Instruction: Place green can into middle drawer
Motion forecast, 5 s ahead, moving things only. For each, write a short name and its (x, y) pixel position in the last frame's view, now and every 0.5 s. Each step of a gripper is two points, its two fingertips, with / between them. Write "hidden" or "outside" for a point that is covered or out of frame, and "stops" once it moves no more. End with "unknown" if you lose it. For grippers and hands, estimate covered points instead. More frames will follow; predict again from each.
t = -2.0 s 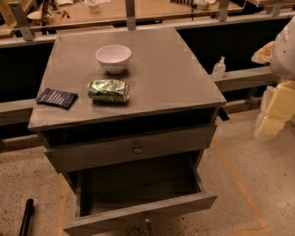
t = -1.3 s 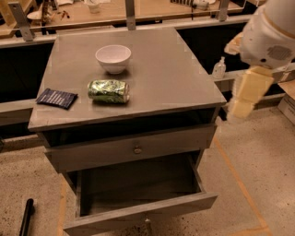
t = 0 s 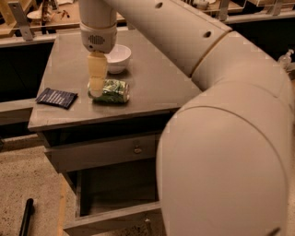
green can: (108, 91) (108, 91) (108, 91) (108, 91) (108, 91) (111, 90) (117, 88) (132, 94) (132, 97) (136, 107) (136, 124)
robot gripper: (96, 95)/(94, 44) (84, 99)/(85, 52) (81, 106)/(84, 61) (88, 108)/(91, 67) (96, 110)/(98, 74) (99, 103)/(102, 81) (106, 96)/(110, 75) (120, 103)/(124, 80) (120, 106)/(125, 84) (123, 118)/(129, 95) (123, 137)/(127, 114)

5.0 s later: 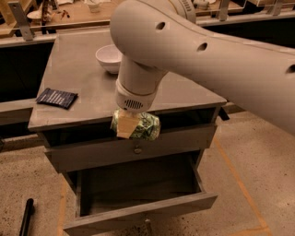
green can: (136, 124) (143, 133) (161, 159) (167, 157) (182, 159) (195, 160) (193, 168) (183, 182) (181, 185) (178, 182) (175, 179)
robot gripper: (123, 137)/(127, 114) (130, 145)/(135, 123) (151, 171)/(156, 148) (157, 169)/(161, 146) (173, 170)/(176, 148) (186, 171)/(189, 148) (186, 178)/(187, 154) (177, 192)/(176, 168) (175, 195)/(173, 171) (172, 193)/(171, 170) (169, 190)/(168, 168)

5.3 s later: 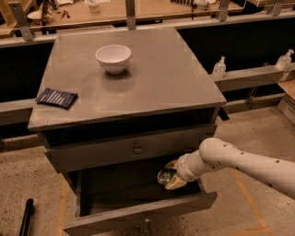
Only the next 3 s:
green can: (172, 177) (174, 174) (176, 171) (176, 168) stops
robot gripper: (167, 188)/(166, 167) (168, 190)/(167, 164) (169, 192)/(168, 162) (176, 191)/(175, 164) (195, 186)/(196, 174) (217, 189)/(221, 171) (224, 196)/(229, 167)

